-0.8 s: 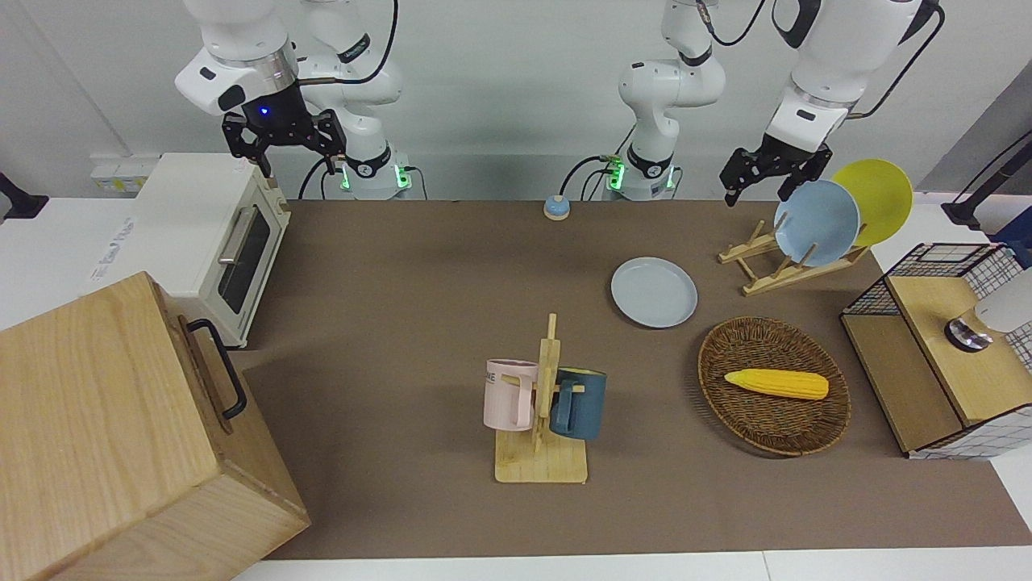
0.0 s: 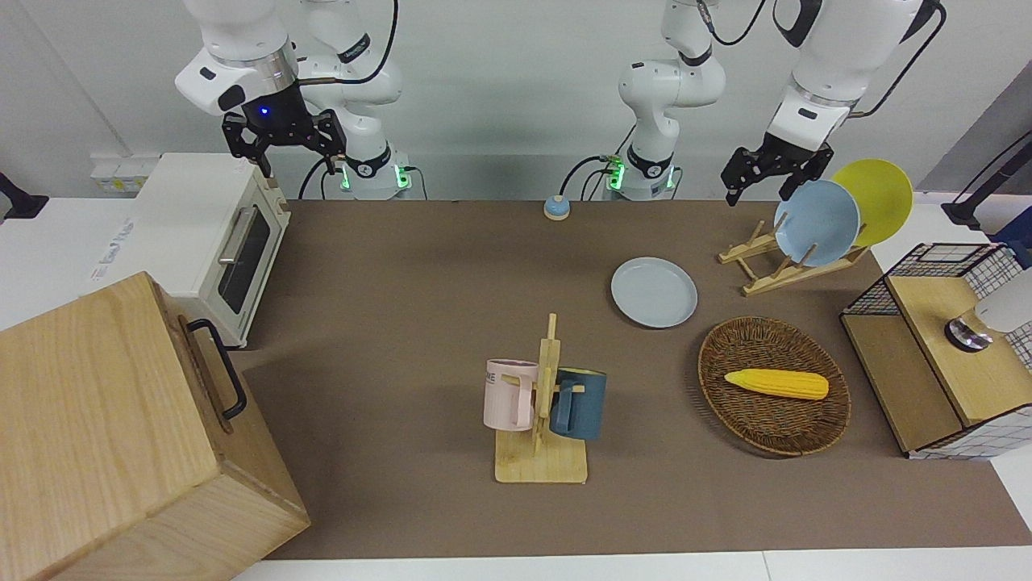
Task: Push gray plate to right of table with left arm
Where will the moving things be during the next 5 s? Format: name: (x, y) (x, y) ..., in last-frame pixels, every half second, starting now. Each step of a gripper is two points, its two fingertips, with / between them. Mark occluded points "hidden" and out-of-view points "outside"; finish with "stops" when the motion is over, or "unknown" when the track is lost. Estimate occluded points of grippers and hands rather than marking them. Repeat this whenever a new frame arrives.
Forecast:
gray plate: (653, 292) (653, 292) (653, 292) (653, 292) (653, 292) (652, 293) (651, 293) (646, 294) (593, 291) (540, 289) (493, 290)
right gripper: (730, 205)/(784, 200) (718, 202)/(773, 198) (706, 213)/(758, 210) (696, 243)/(744, 239) (687, 272)/(729, 269) (685, 281)/(716, 279) (684, 288)/(702, 287) (680, 293)/(687, 293) (627, 288)/(633, 288) (574, 284)/(580, 284) (528, 286)/(533, 286)

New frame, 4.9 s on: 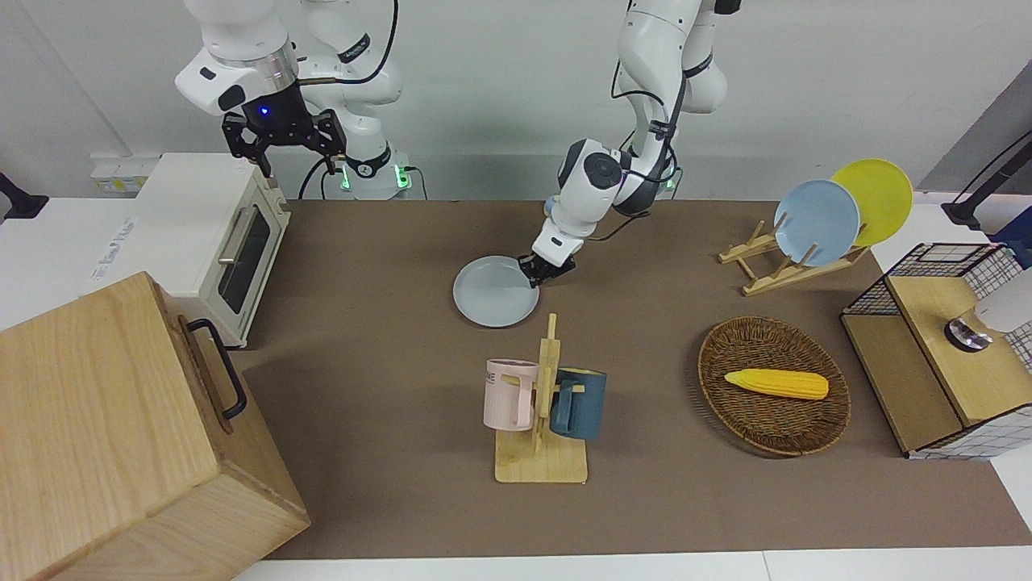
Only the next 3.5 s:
gray plate: (495, 290) (478, 290) (460, 290) (447, 290) stops
right gripper: (531, 286)/(535, 286) (508, 286)/(521, 286) (486, 286)/(507, 286) (475, 284)/(505, 285) (513, 276)/(555, 279) (569, 262)/(615, 264) (626, 247)/(676, 248) (671, 236)/(724, 236)

